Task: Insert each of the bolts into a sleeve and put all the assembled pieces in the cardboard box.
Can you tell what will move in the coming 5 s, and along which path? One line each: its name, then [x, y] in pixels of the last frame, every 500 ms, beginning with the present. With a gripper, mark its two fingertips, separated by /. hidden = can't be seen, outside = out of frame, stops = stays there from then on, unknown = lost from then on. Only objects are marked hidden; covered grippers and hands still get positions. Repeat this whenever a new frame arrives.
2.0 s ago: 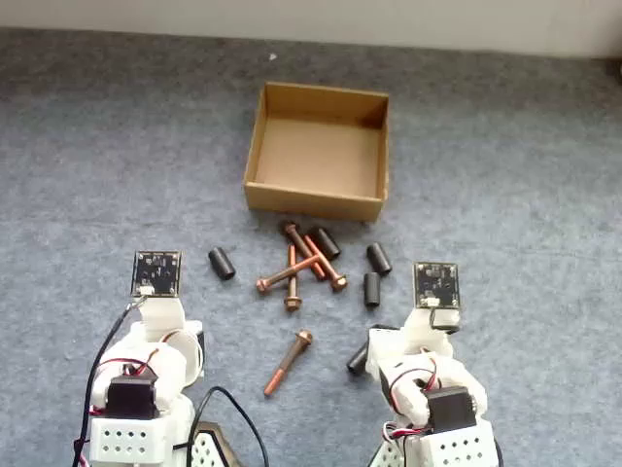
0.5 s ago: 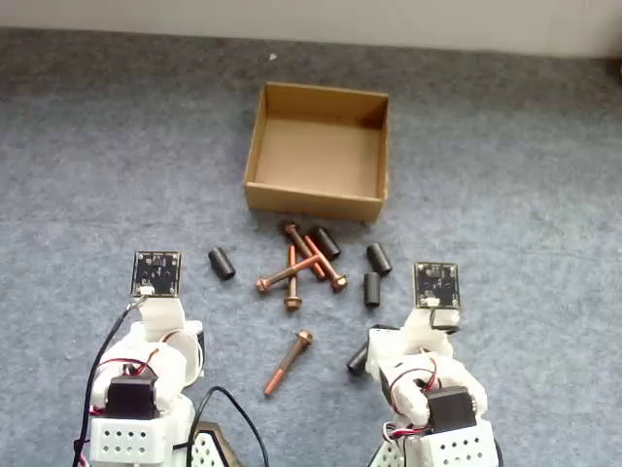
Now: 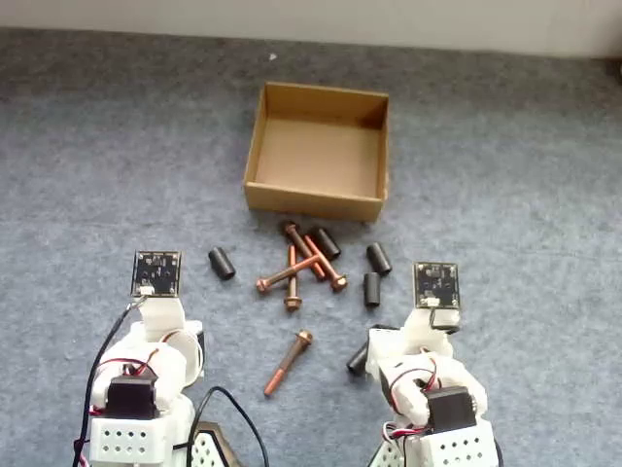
left gripper: [173, 336]/[183, 336] [166, 334]/[176, 334] [166, 334]/[176, 334] [165, 334]/[175, 335] [165, 335]/[175, 336] [165, 335]/[175, 336] [164, 334]/[174, 335] [151, 315]/[163, 318] [202, 311]/[224, 324] [256, 325]/[288, 348] [275, 340]/[300, 359]
right gripper: [380, 332]/[390, 330] [398, 309]/[408, 306] [386, 300]/[403, 296] [373, 291]/[398, 286] [362, 287]/[392, 281] [364, 290]/[382, 287] [371, 268]/[389, 266] [374, 291]/[392, 289] [419, 286]/[435, 291] [438, 283]/[454, 291] [440, 283]/[456, 291]

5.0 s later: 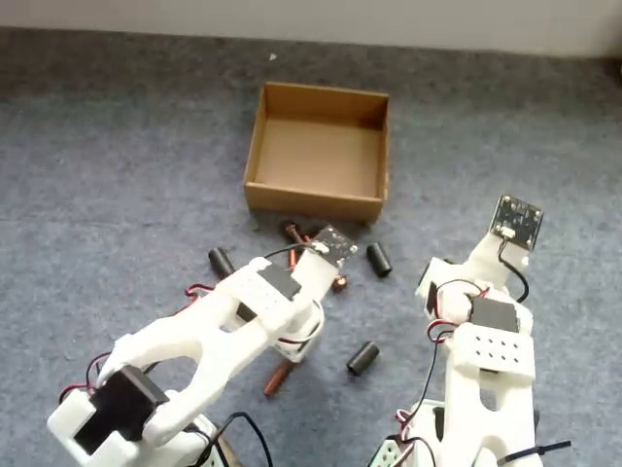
black sleeve: hidden hidden hidden [345, 280] [329, 271] [314, 265] [303, 271] [293, 277] [290, 281] stops
copper bolt: [289, 362] [280, 355] hidden [224, 233] [220, 222] [220, 215] [239, 227] [258, 238] [270, 246] [278, 254] [290, 272]
left gripper: [275, 340]/[300, 359] [283, 343]/[294, 355] [249, 281]/[261, 289] [216, 221]/[232, 222] [207, 208]/[225, 206] [203, 200]/[222, 195] [219, 211]/[240, 207] [236, 221]/[258, 218] [248, 227]/[270, 227] [256, 235]/[279, 238] [268, 255]/[295, 266]
right gripper: [440, 283]/[456, 291] [440, 283]/[456, 291] [402, 275]/[420, 276] [336, 286]/[355, 279] [318, 278]/[339, 270] [302, 273]/[324, 263] [291, 278]/[313, 265] [280, 283]/[302, 268] [277, 289]/[298, 270] [280, 294]/[300, 271] [285, 293]/[303, 270]

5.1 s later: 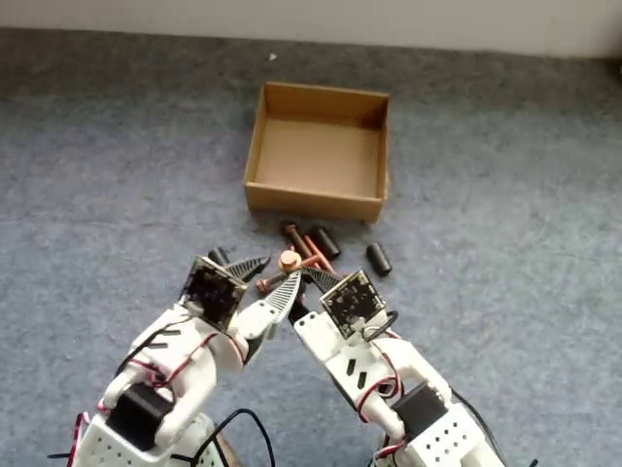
black sleeve: [294, 283] [304, 273] [325, 224] [317, 158] [311, 149] [310, 163] hidden [312, 173] stops
copper bolt: [293, 275] [304, 271] [325, 221] [317, 156] [311, 147] [310, 161] hidden [311, 169] stops
left gripper: [270, 259]/[298, 271] [227, 266]/[283, 287] [173, 277]/[215, 281] [163, 301]/[197, 302] stops
right gripper: [286, 293]/[303, 270] [291, 274]/[317, 261] [312, 228]/[338, 220] [305, 164]/[329, 158] [301, 154]/[323, 149] [303, 166]/[327, 160] [309, 171]/[341, 164] [325, 190]/[359, 183] [348, 235]/[381, 224] [364, 261]/[392, 248] [370, 262]/[390, 254]

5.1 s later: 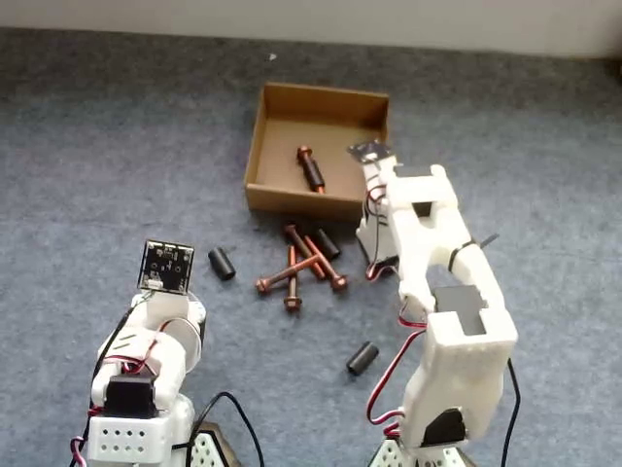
copper bolt: [288, 273] [288, 273] [288, 273] [288, 273] [288, 273] [288, 273] hidden hidden [277, 272] [251, 274] [226, 276]
left gripper: [164, 303]/[198, 306] [164, 303]/[198, 306] [164, 302]/[197, 309] [196, 285]/[228, 299] [227, 269]/[259, 288] [267, 262]/[294, 282] [285, 259]/[302, 276] [289, 257]/[300, 268] [276, 253]/[286, 259] [243, 255]/[246, 263] [210, 258]/[207, 266]
right gripper: [371, 262]/[389, 255] [366, 256]/[383, 249] [370, 262]/[388, 264] [405, 254]/[419, 262] [440, 246]/[451, 260] [445, 244]/[455, 259] stops

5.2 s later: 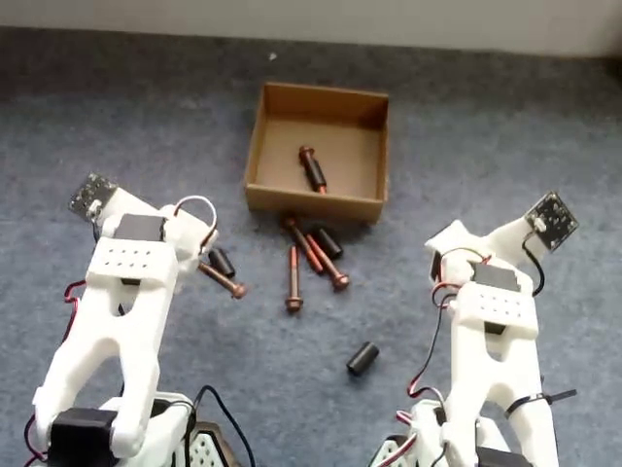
black sleeve: [222, 264] [222, 264] [222, 264] [222, 264] [222, 264] hidden hidden hidden hidden [233, 249] [233, 249]
left gripper: [196, 259]/[191, 268] [187, 272]/[200, 258] [174, 264]/[198, 263] [181, 256]/[197, 275] [196, 257]/[201, 287] [206, 261]/[207, 290] [213, 265]/[214, 287] [221, 270]/[220, 285] [212, 260]/[215, 273] [199, 247]/[207, 260] [186, 242]/[199, 248]
right gripper: [445, 244]/[455, 259] [445, 244]/[455, 259] [445, 244]/[455, 259] [445, 244]/[455, 259] [442, 236]/[454, 235] [439, 231]/[453, 220] [439, 231]/[453, 220] [439, 231]/[453, 220] [439, 231]/[453, 220] [439, 231]/[453, 220] [423, 238]/[436, 226]

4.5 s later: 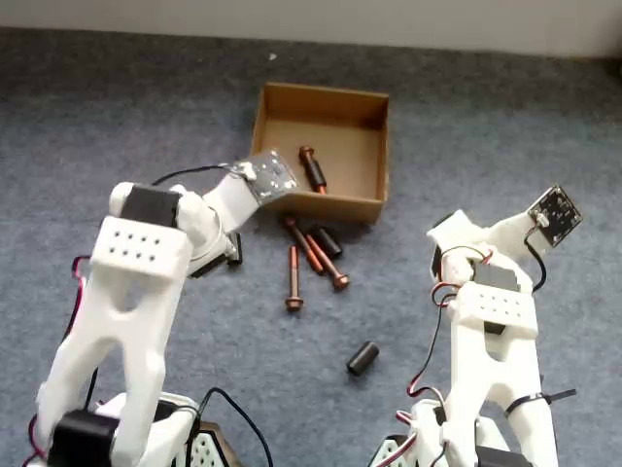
black sleeve: hidden hidden [382, 256] [344, 264] [307, 279] [283, 280] [277, 276] [278, 273] hidden hidden [282, 265]
copper bolt: hidden hidden [200, 238] [211, 236] [230, 228] [246, 227] [260, 235] [270, 242] [274, 247] [279, 253] [281, 261]
left gripper: [199, 247]/[207, 260] [186, 242]/[199, 248] [191, 232]/[208, 233] [200, 227]/[219, 228] [216, 213]/[239, 214] [230, 209]/[255, 209] [246, 216]/[271, 218] [257, 223]/[281, 227] [261, 227]/[285, 233] [265, 233]/[290, 240] [264, 237]/[294, 249]
right gripper: [439, 231]/[453, 220] [423, 238]/[436, 226] [373, 261]/[393, 244] [331, 267]/[355, 256] [294, 281]/[318, 269] [270, 284]/[293, 268] [265, 282]/[286, 263] [267, 281]/[288, 259] [269, 280]/[289, 257] [271, 279]/[292, 257] [274, 276]/[295, 255]

